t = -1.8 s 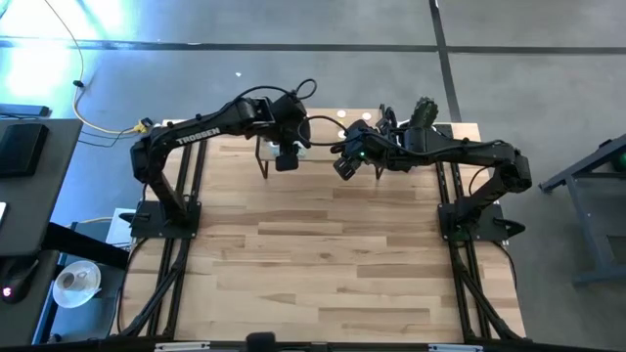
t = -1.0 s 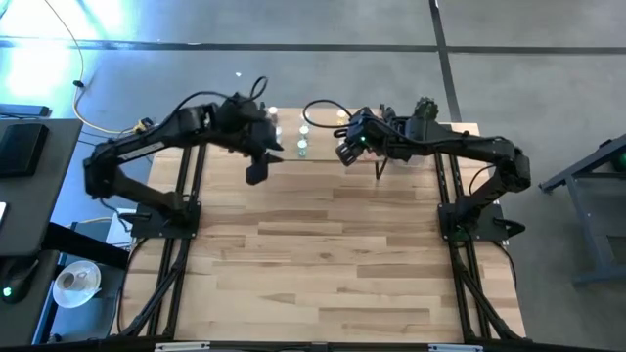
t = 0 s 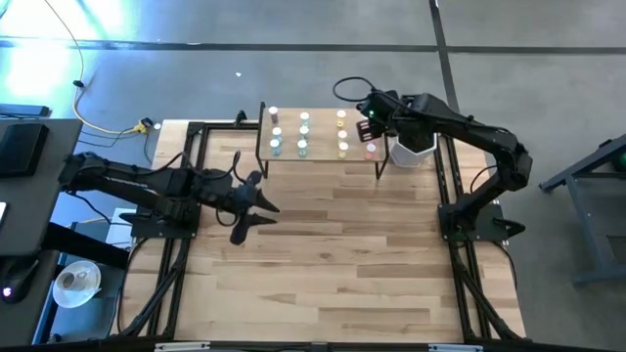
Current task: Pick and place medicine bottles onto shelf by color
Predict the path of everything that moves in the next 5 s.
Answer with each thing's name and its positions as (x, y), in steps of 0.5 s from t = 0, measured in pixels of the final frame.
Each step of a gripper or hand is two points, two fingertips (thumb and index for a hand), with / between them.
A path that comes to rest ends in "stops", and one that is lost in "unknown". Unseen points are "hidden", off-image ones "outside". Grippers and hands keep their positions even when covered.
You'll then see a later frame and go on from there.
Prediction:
robot's right gripper: (375, 126)/(387, 123) (383, 128)/(388, 127) (384, 129)/(384, 129) (382, 133)/(382, 133) (381, 135)/(381, 135) (381, 137)/(381, 137) (378, 136)/(378, 136) (381, 137)/(381, 137) (379, 137)/(379, 137) (378, 139)/(378, 139) (375, 140)/(375, 140)

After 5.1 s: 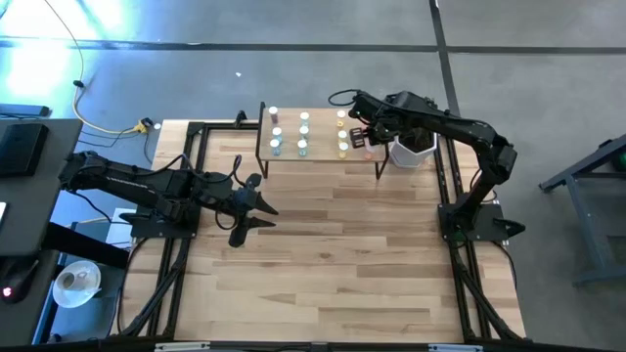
robot's left gripper: (278, 215)/(276, 225) (278, 215)/(276, 225) (278, 215)/(276, 225) (275, 214)/(273, 223) (258, 196)/(257, 206) (253, 202)/(252, 212) (249, 213)/(247, 223) (245, 211)/(243, 220) stops
robot's right gripper: (375, 140)/(375, 140) (378, 142)/(378, 142) (379, 135)/(379, 135) (383, 132)/(383, 132) (372, 125)/(372, 125) (344, 154)/(344, 154) (343, 203)/(343, 203) (366, 208)/(366, 208) (387, 204)/(387, 204) (396, 203)/(396, 203) (394, 205)/(394, 205)

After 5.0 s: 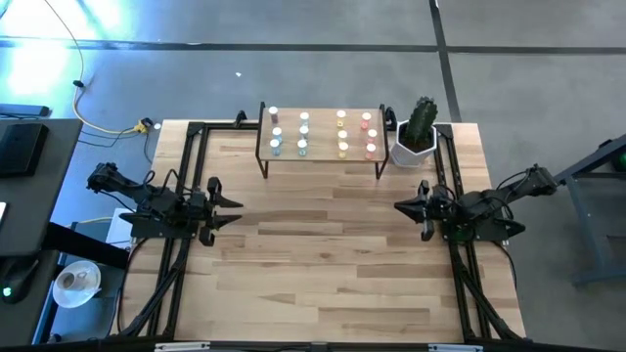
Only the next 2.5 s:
human hand: outside outside outside (0, 319)/(7, 309) (0, 284)/(14, 269) (0, 286)/(12, 274)

